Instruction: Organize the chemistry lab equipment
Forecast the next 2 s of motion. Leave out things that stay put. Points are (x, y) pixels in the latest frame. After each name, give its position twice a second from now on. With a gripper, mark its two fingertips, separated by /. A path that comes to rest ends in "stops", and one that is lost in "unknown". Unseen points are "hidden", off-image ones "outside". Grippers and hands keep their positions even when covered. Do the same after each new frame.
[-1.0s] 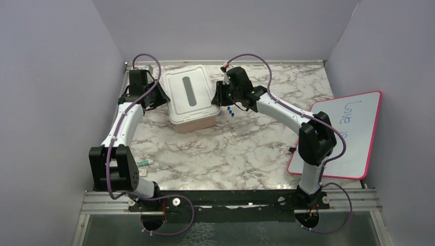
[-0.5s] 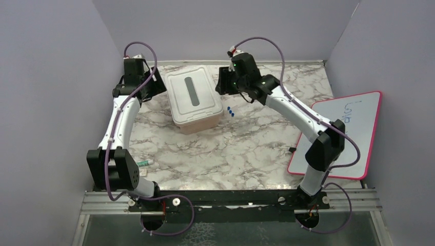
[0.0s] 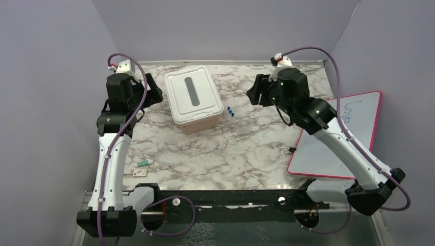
robot's left gripper: (141, 96)/(161, 90) (156, 102)/(172, 101) (189, 109)/(194, 108) (190, 112)/(197, 111) (147, 99)/(170, 98)
robot's right gripper: (248, 92)/(260, 91) (286, 97)/(299, 97) (271, 111)/(283, 110) (271, 112)/(283, 111) (291, 110)/(305, 111)

